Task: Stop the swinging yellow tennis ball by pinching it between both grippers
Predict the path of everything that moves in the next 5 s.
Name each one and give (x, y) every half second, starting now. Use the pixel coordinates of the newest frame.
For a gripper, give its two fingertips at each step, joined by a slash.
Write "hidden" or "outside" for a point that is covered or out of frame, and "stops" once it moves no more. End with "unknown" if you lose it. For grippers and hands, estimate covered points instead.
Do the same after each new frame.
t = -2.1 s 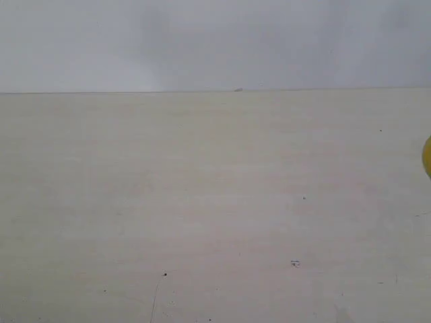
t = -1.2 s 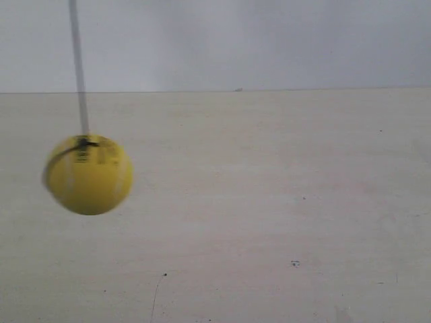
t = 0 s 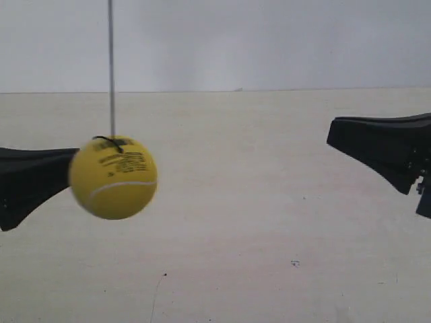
yellow tennis ball: (113, 178) (226, 279) (217, 183) (231, 178) (262, 166) (280, 166) (267, 165) (253, 172) (276, 257) (265, 245) (253, 232)
robot's left gripper: (90, 157)/(92, 160) (108, 188)/(109, 191) (127, 211)/(128, 215) (146, 221)/(147, 226) (156, 190)/(156, 195) (159, 194)/(160, 199) (162, 197)/(163, 203) (178, 200)/(179, 205) (205, 227)/(205, 232) stops
robot's right gripper: (325, 128)/(325, 128) (275, 178)/(275, 178) (265, 192)/(265, 192) (261, 194)/(261, 194) (261, 193)/(261, 193) (261, 192)/(261, 192) (269, 180)/(269, 180) (274, 169)/(274, 169) (266, 180)/(266, 180) (282, 183)/(282, 183) (264, 190)/(264, 190)

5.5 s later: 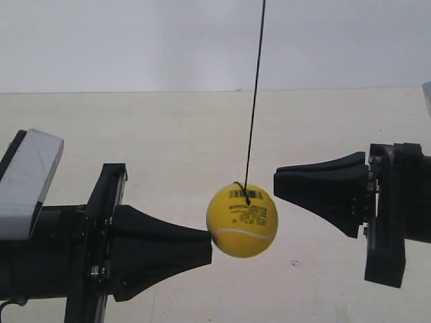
yellow tennis ball: (242, 220) (253, 230) (253, 228) (251, 223) (246, 217) (230, 210) (233, 203) (239, 209) (242, 215) (243, 222) (246, 227)
robot's left gripper: (217, 243)/(217, 248) (218, 240)/(219, 246) (218, 245)/(219, 250) (219, 250)/(219, 255) (218, 240)/(219, 246) (218, 240)/(219, 246) (220, 233)/(220, 238) (219, 227)/(220, 232) (216, 209)/(217, 214) (216, 212)/(217, 216) (217, 215)/(218, 219)
robot's right gripper: (269, 180)/(269, 180) (267, 192)/(267, 192) (265, 201)/(265, 201) (266, 211)/(266, 211) (278, 209)/(278, 209) (269, 210)/(269, 210) stops

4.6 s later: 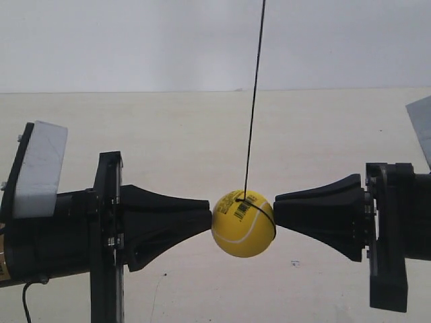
yellow tennis ball: (243, 223) (247, 228) (251, 233) (273, 247) (255, 239) (255, 240) (264, 240) (261, 234) (250, 234) (264, 257) (244, 244)
robot's left gripper: (216, 212)/(218, 217) (217, 216)/(218, 221) (203, 192)/(205, 196) (136, 129)/(138, 131) (67, 88)/(70, 90) outside outside outside outside outside outside
robot's right gripper: (268, 210)/(268, 210) (268, 210)/(268, 210) (275, 204)/(275, 204) (386, 102)/(386, 102) outside outside outside outside outside stops

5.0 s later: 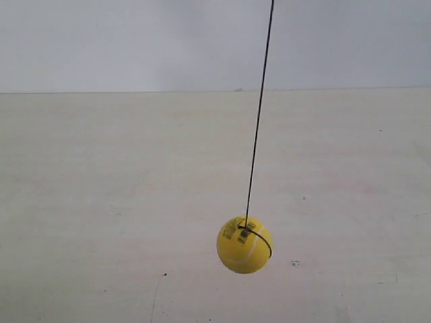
yellow tennis ball: (244, 244) (251, 258) (259, 272) (256, 261) (259, 265) (258, 281) (243, 277) (244, 280) (245, 283) (262, 279) (263, 284)

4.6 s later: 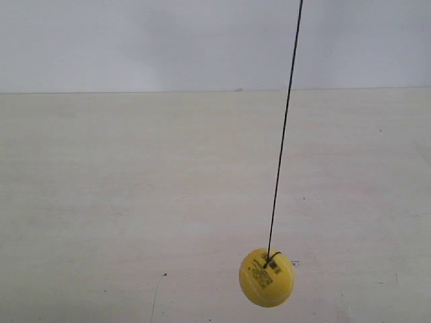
yellow tennis ball: (266, 277) (263, 286) (246, 279) (272, 283) (246, 290) (263, 285) (265, 287) (253, 286) (249, 273) (238, 272) (230, 271)

